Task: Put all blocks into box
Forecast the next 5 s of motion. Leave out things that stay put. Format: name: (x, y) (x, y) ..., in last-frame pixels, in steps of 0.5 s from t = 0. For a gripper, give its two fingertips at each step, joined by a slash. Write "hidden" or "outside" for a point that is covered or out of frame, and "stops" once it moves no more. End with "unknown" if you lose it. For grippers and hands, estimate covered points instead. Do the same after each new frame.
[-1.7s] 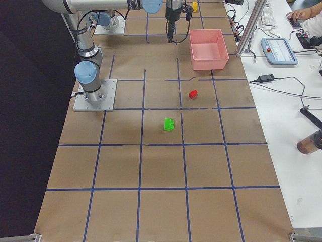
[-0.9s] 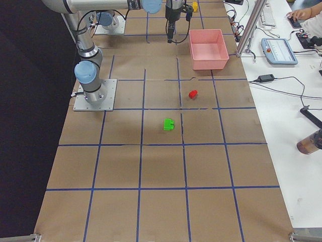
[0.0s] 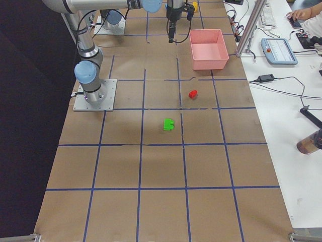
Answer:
green block: (169, 124) (169, 124) (169, 124) (169, 124) (169, 124) (169, 124) (169, 124) (169, 124) (169, 125) (169, 126) (181, 110)
blue block: hidden hidden hidden (170, 8) (170, 8) (170, 8) (170, 7) (171, 5) (176, 4) (182, 2) (193, 11)
robot's left gripper: outside outside outside (174, 5)/(165, 6) (174, 7)/(166, 8) (173, 8)/(166, 9) (173, 8)/(167, 9) (172, 6)/(171, 6) (174, 3)/(174, 3) (184, 2)/(183, 2) (192, 7)/(191, 7)
robot's right gripper: (173, 33)/(171, 43) (176, 42)/(173, 53) (176, 65)/(175, 78) (174, 93)/(175, 109) (172, 106)/(173, 120) (173, 114)/(172, 128) (172, 117)/(170, 130) (171, 117)/(169, 130) (171, 119)/(169, 130) (171, 122)/(170, 131) (183, 113)/(184, 122)

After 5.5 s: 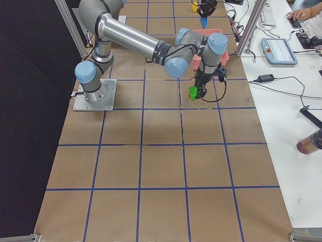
green block: (194, 93) (196, 83) (199, 73) (202, 60) (205, 48) (203, 56) (202, 60) (202, 60) hidden hidden hidden
blue block: (204, 22) (202, 33) (200, 44) (199, 48) stops
yellow block: (195, 7) (195, 7) (195, 7) hidden hidden hidden (195, 7) hidden hidden hidden (204, 16)
robot's left gripper: (206, 22)/(205, 22) (209, 35)/(208, 35) (213, 18)/(204, 20) outside outside outside (200, 5)/(191, 5) (198, 6)/(192, 6) (200, 5)/(196, 5) (204, 6)/(200, 6) (205, 13)/(201, 13)
robot's right gripper: (196, 88)/(198, 97) (198, 72)/(200, 80) (199, 69)/(201, 77) (205, 53)/(207, 61) (206, 45)/(207, 52) (205, 49)/(206, 56) (206, 42)/(208, 51) (207, 41)/(208, 51) (202, 59)/(206, 70) (200, 75)/(207, 85) (196, 84)/(203, 93)

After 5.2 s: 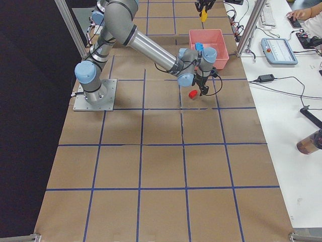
red block: (193, 94) (193, 94) (194, 93) (195, 93) (201, 76) (207, 58) (209, 50) (210, 53) (217, 54) stops
yellow block: (204, 16) (204, 31) (209, 38) (213, 45) stops
robot's left gripper: (205, 15)/(201, 16) (206, 30)/(201, 31) (205, 29)/(197, 31) (198, 11)/(189, 14) outside/(180, 2) outside outside stops
robot's right gripper: (194, 85)/(201, 95) (190, 89)/(196, 98) (192, 93)/(196, 97) (194, 92)/(197, 96) (205, 80)/(207, 84) (212, 57)/(213, 61) (210, 47)/(210, 51) (208, 49)/(208, 57) (209, 43)/(209, 53) (202, 38)/(203, 47) (183, 36)/(184, 46)

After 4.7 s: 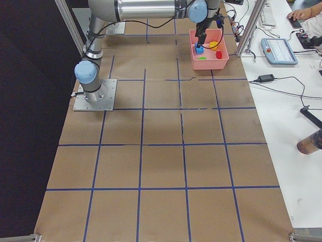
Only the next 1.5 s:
robot's right gripper: (196, 37)/(198, 47) (177, 34)/(178, 45) stops

